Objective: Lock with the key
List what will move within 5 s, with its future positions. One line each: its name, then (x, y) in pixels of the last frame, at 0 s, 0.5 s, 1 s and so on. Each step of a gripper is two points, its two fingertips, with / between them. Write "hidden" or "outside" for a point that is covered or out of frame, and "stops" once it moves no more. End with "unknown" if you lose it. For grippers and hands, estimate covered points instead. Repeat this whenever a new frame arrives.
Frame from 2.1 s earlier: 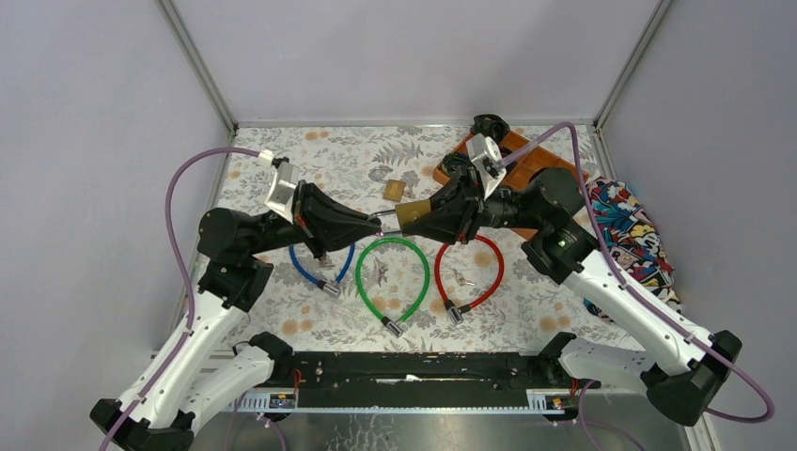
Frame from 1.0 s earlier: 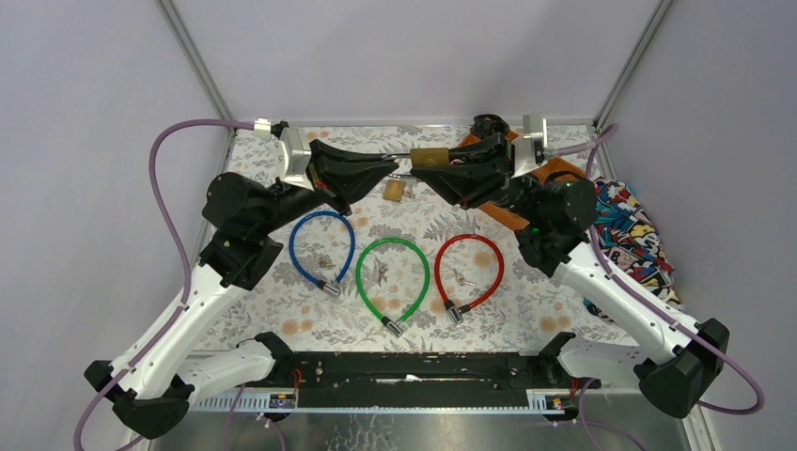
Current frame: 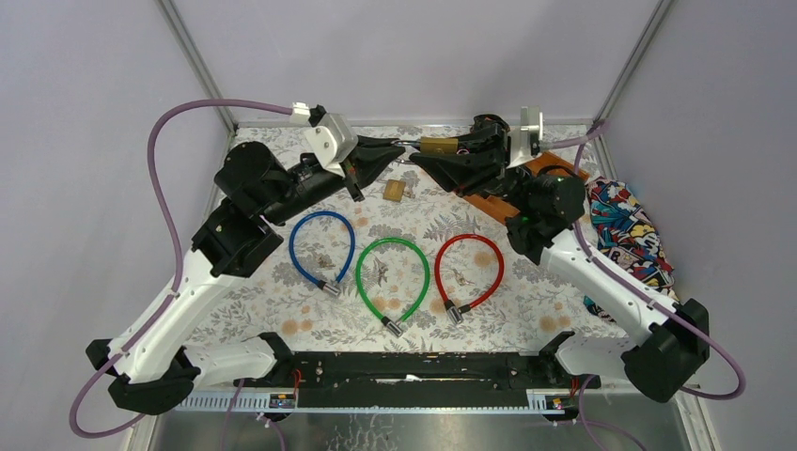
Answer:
brass padlock: (430, 147) (429, 142) (431, 136) (430, 164) (425, 199) (422, 227) (408, 242) (404, 241) (386, 237) (368, 232) (397, 230)
robot's left gripper: (415, 152)/(415, 152) (413, 149)/(413, 149) (419, 144)/(419, 144) (416, 176)/(416, 176) (418, 217)/(418, 217) (403, 231)/(403, 231) (390, 248)/(390, 248) (391, 246)/(391, 246) (378, 238)/(378, 238) (342, 230)/(342, 230) (382, 225)/(382, 225)
robot's right gripper: (404, 155)/(405, 146) (397, 152)/(398, 144) (398, 145)/(398, 135) (406, 177)/(406, 168) (410, 208)/(408, 200) (432, 219)/(434, 180) (433, 257)/(436, 225) (428, 249)/(429, 239) (438, 239)/(438, 238) (457, 227)/(457, 226) (441, 230)/(441, 230)

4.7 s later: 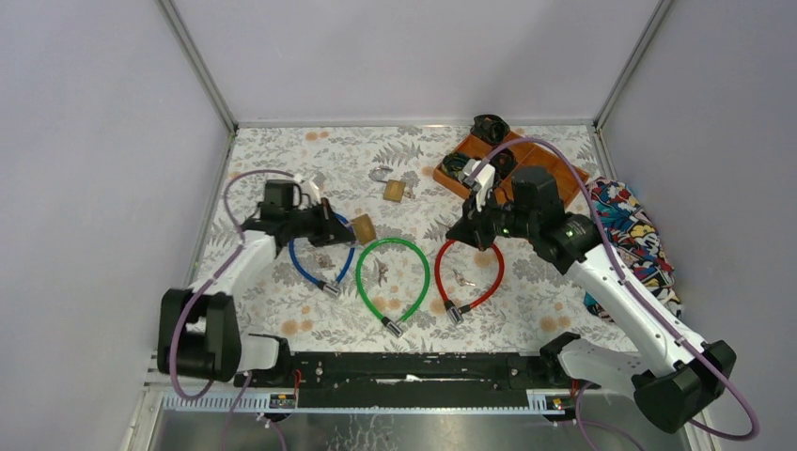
brass padlock: (360, 230) (428, 229) (434, 229) (429, 232) stops
robot's left gripper: (355, 235)/(355, 235) (424, 229)/(424, 229) (417, 239)/(429, 231) (394, 220)/(420, 215) (339, 188)/(368, 186) (321, 168)/(352, 169) (289, 179)/(320, 176) (293, 179)/(324, 176) (295, 179)/(325, 176) (296, 181)/(326, 178) (324, 182)/(348, 191)
robot's right gripper: (448, 232)/(448, 232) (448, 223)/(449, 223) (459, 225)/(459, 225) (439, 208)/(439, 208) (416, 233)/(421, 232) (395, 180)/(423, 178) (378, 189)/(406, 187) (395, 194)/(419, 189) (400, 189)/(425, 185) (398, 197)/(421, 194) (405, 197)/(420, 196)

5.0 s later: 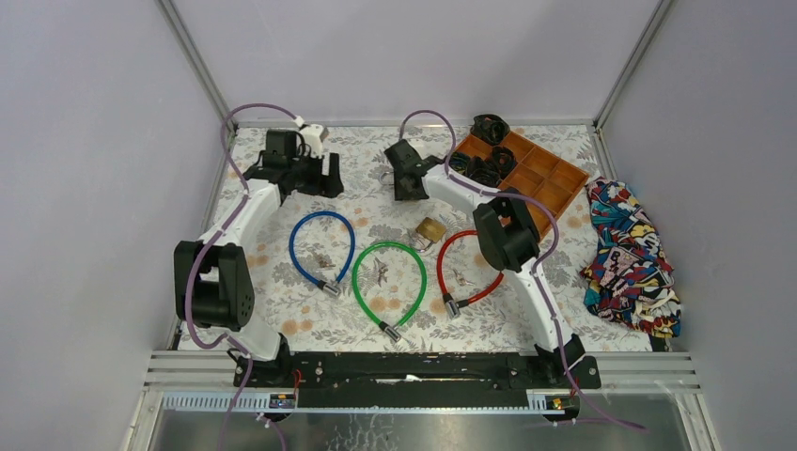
brass padlock: hidden (410, 196) (409, 191) (406, 186) (405, 185) (409, 204) (411, 216) (416, 209) (424, 202) (428, 207) (433, 207)
small silver key: hidden hidden hidden hidden (430, 193) (440, 209) (445, 218) hidden hidden hidden hidden
robot's left gripper: (316, 182)/(341, 186) (368, 189)/(372, 218) (385, 182)/(386, 204) (388, 185)/(388, 185) (386, 186)/(386, 186) (393, 226)/(393, 226) (396, 224)/(396, 224) (397, 210)/(395, 244) (383, 194)/(387, 221) (401, 211)/(401, 211) (406, 213)/(406, 213)
robot's right gripper: (405, 197)/(419, 196) (413, 209)/(429, 208) (410, 205)/(426, 205) (409, 198)/(427, 197) (432, 206)/(450, 182) (433, 234)/(437, 195) (414, 227)/(415, 213) (414, 218)/(415, 211) (429, 211)/(427, 204) stops

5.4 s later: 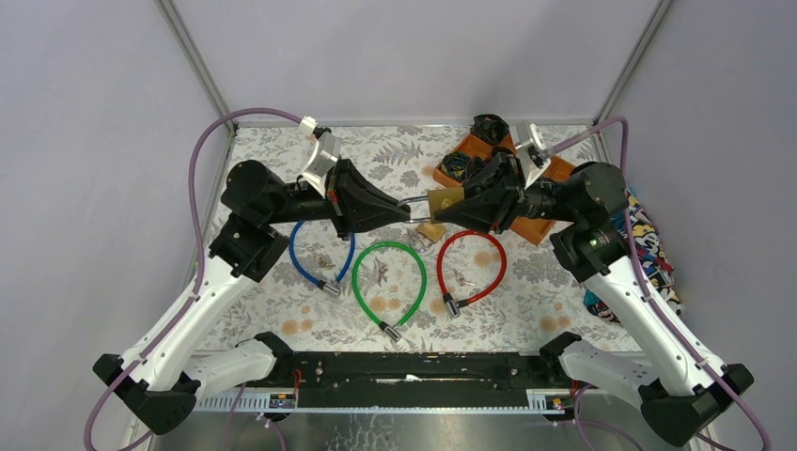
brass padlock: (436, 206) (448, 170) (453, 155) (450, 158) (426, 190) (421, 207) (420, 207) (418, 203) (416, 207) (417, 296) (432, 336)
small silver key: hidden hidden hidden hidden (451, 203) (447, 216) (448, 217) (448, 216) (449, 216) (468, 217) (478, 238)
robot's left gripper: (416, 213)/(416, 213) (436, 173)/(436, 173) (439, 154)/(439, 154) (431, 156)/(431, 156) (400, 185)/(400, 185) (400, 199)/(400, 199) (401, 199)/(401, 199) (402, 199)/(402, 199) (390, 186)/(390, 186) (386, 240)/(386, 240) (424, 328)/(424, 328)
robot's right gripper: (431, 212)/(430, 203) (433, 175)/(435, 167) (425, 157)/(427, 149) (433, 165)/(434, 156) (452, 231)/(464, 194) (449, 230)/(456, 195) (443, 218)/(447, 198) (438, 221)/(439, 211) (449, 211)/(449, 211) (469, 209)/(469, 209) (477, 229)/(477, 229)

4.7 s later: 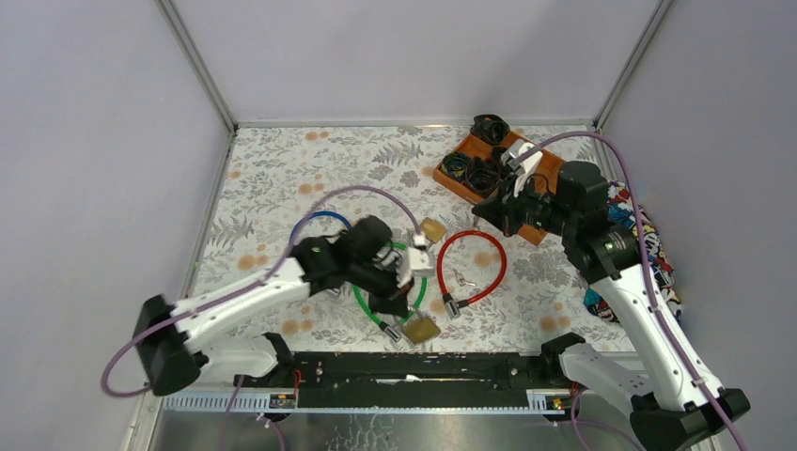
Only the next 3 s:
brass padlock: (417, 325) (439, 337) (445, 334) stops
small silver key: (474, 218) (479, 245) hidden hidden hidden hidden (431, 323)
robot's left gripper: (409, 312)/(409, 312) (435, 325)/(435, 325) (434, 298)/(445, 321) (329, 199)/(359, 211) (298, 215)/(332, 222) (292, 216)/(326, 221) (311, 196)/(342, 205)
robot's right gripper: (474, 207)/(474, 207) (479, 236)/(479, 236) (477, 244)/(477, 244) (435, 319)/(435, 319) (429, 315)/(429, 315) (416, 306)/(443, 287) (424, 209)/(459, 194)

